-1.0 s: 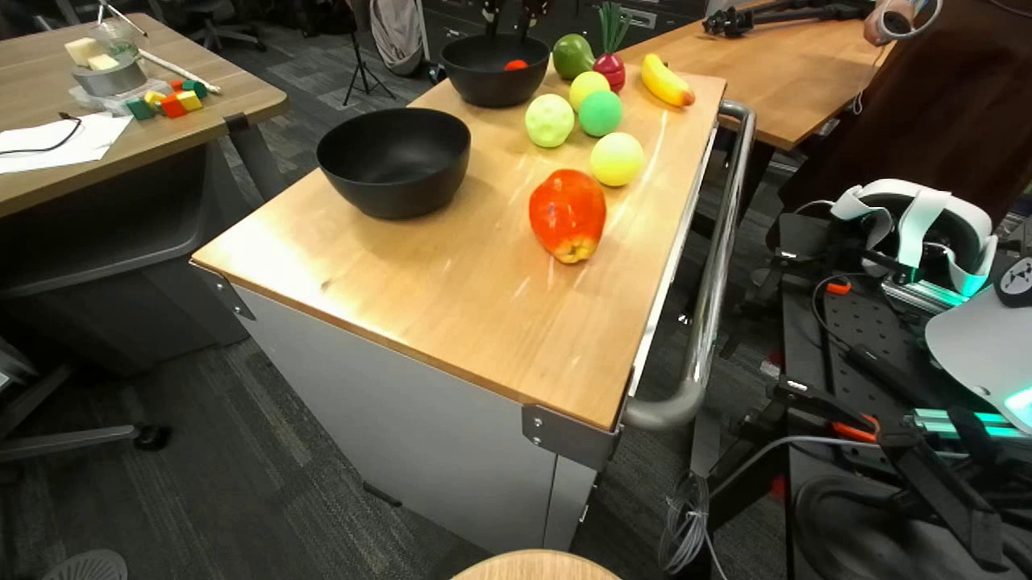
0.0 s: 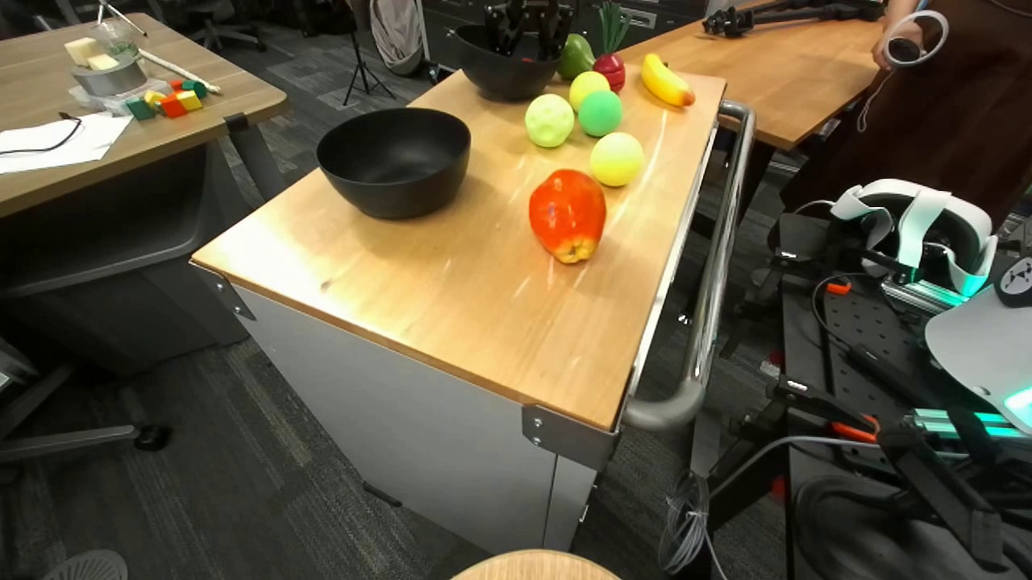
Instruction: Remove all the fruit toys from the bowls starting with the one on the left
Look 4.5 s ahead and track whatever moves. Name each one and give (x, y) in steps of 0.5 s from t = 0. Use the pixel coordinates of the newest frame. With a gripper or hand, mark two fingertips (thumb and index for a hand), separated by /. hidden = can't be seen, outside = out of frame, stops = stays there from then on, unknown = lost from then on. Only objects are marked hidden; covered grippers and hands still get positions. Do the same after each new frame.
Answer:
small red strawberry toy: (526, 66) (520, 61) (509, 36) (517, 43) (537, 77) (523, 90) (508, 103) (495, 114) stops
human hand: (900, 47)/(880, 64) outside outside outside outside outside outside (1009, 35)/(990, 56) outside outside
gripper: (539, 78)/(508, 80) (531, 77)/(507, 79) (507, 39)/(481, 40) (533, 61)/(510, 66) (532, 85)/(514, 93) (526, 77)/(509, 86) (505, 85)/(488, 91) (487, 121)/(473, 126) (494, 122)/(473, 132) (488, 71)/(465, 87)

